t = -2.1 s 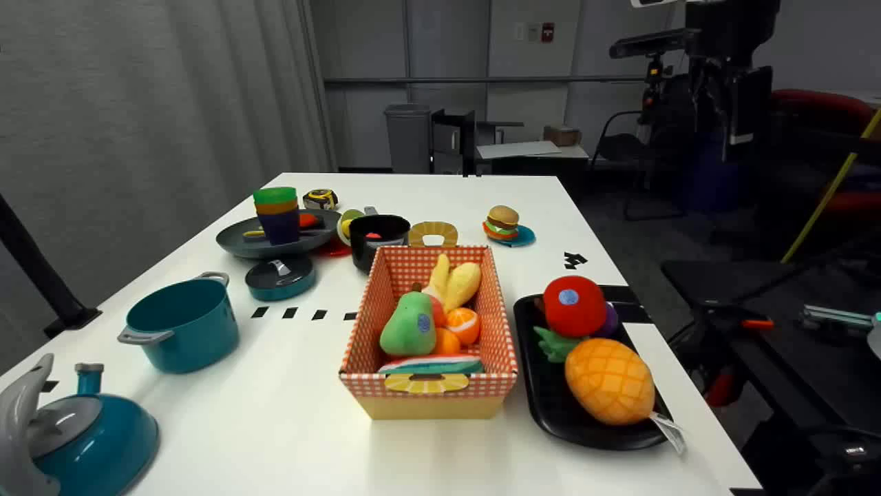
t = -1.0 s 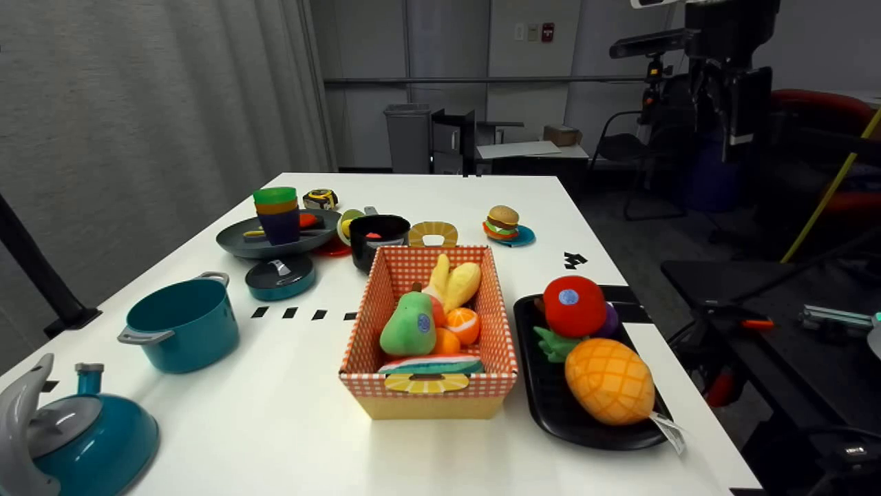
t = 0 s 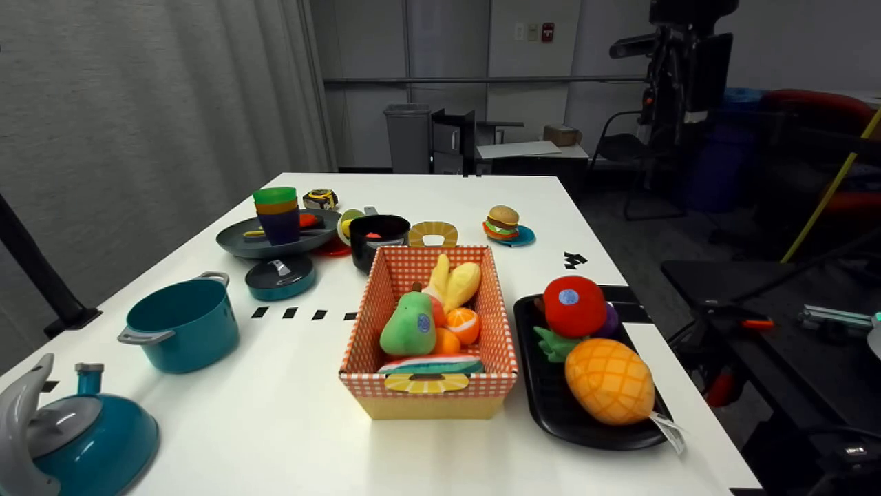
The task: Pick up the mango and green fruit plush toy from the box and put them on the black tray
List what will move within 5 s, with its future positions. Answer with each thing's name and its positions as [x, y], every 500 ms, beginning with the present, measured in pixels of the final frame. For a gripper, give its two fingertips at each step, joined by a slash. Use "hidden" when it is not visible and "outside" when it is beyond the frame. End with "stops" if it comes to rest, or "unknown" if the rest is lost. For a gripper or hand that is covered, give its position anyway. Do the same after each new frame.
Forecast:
gripper: [663, 117]/[684, 141] [612, 103]/[629, 114] [558, 120]/[571, 129] [534, 136]/[544, 150] [531, 141]/[540, 157] [493, 172]/[491, 197] [470, 198]/[473, 233] [454, 217]/[465, 255] [431, 236]/[447, 275] [419, 255]/[439, 294] [422, 280]/[446, 320]

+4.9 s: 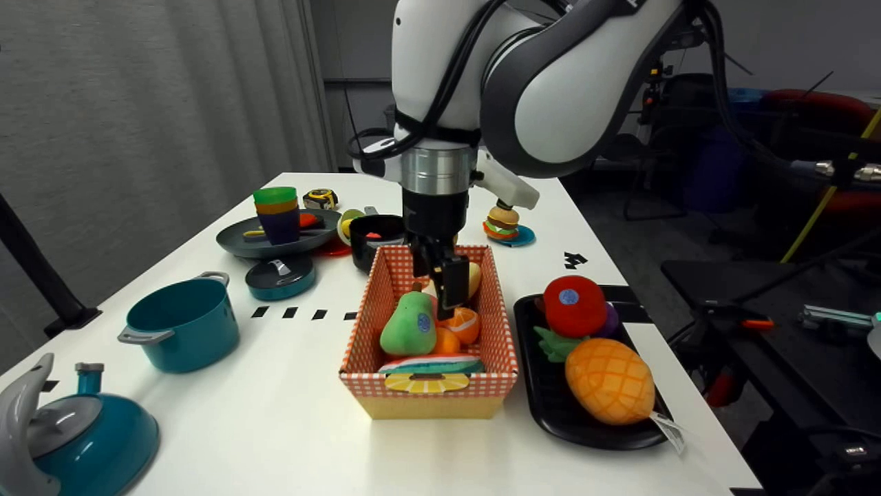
red-orange mango plush: [428, 311] [427, 313] [426, 316] [436, 303] [453, 281] [487, 255] [522, 256] [551, 270] [564, 289] [562, 323] [519, 320]
gripper: [420, 277]/[444, 316] [427, 296]/[453, 335] [424, 309]/[439, 332] [427, 312]/[431, 319] [449, 282]/[453, 288] [493, 248]/[498, 253] [532, 243]/[538, 249] [555, 266]/[563, 272] [567, 284]/[576, 292] [562, 277]/[593, 304] [553, 259]/[608, 307]

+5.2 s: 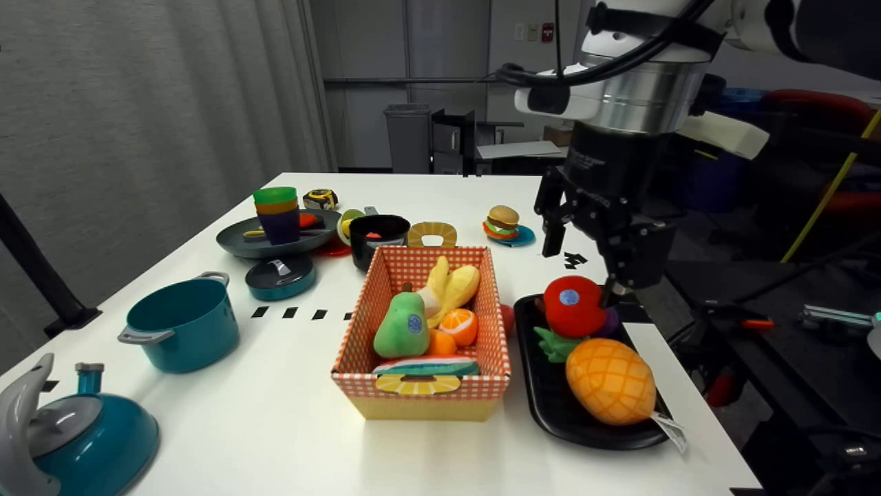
gripper: [551, 256]/[604, 304] [521, 221]/[559, 266] [497, 217]/[522, 258] [464, 243]/[464, 285] [431, 273]/[392, 317] [421, 302]/[364, 345] [435, 295]/[384, 328] [427, 303]/[375, 335] [413, 321]/[369, 349] [396, 334]/[379, 345] [405, 317]/[393, 324]

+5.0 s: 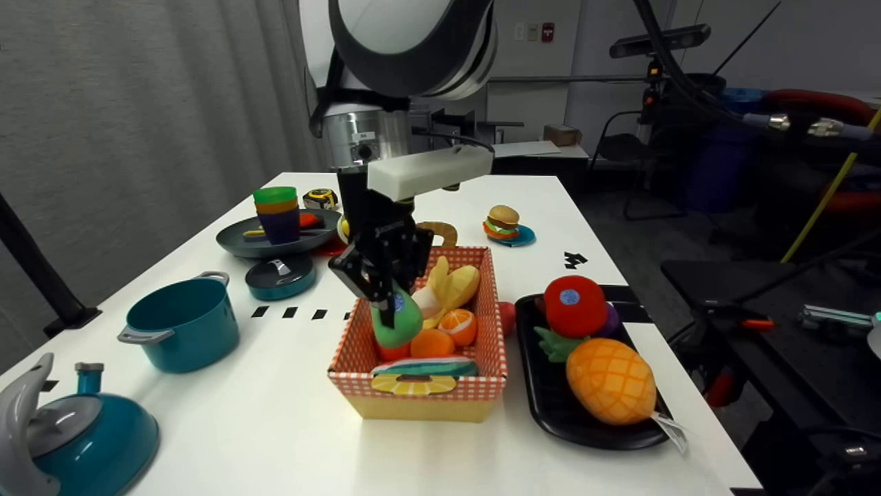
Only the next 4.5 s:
green pear plush: [394, 313] [460, 293] [528, 292] [546, 308] [535, 330] [523, 352] [519, 360] stops
gripper: [405, 317]/[393, 324] [466, 291]/[457, 299] [537, 290]/[531, 300] [583, 299]/[581, 309] [587, 295]/[584, 316] [585, 276]/[583, 321] [584, 272]/[582, 317] [559, 245]/[557, 287] [556, 215]/[551, 249] [565, 194]/[561, 223]

